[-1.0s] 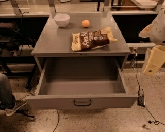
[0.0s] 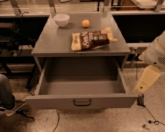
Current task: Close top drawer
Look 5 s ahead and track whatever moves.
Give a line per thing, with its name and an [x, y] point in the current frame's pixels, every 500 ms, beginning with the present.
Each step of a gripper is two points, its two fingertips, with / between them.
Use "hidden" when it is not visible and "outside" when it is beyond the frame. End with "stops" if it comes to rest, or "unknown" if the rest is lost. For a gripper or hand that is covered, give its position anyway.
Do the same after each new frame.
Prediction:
gray drawer with black handle: [82, 81] [82, 81] [82, 81] [82, 80] [82, 77] [82, 74] [82, 71] [82, 68] [82, 64] [82, 62] [82, 61]
robot gripper with yellow fingers: [136, 94]/[139, 58] [125, 105]/[130, 92] [120, 106]/[124, 100] [120, 102]/[123, 99] [114, 101]/[117, 98] [111, 96]/[113, 93] [107, 91]/[110, 88] [104, 87]/[107, 84] [102, 83]/[104, 81] [99, 78]/[101, 76] [99, 76]/[102, 74]

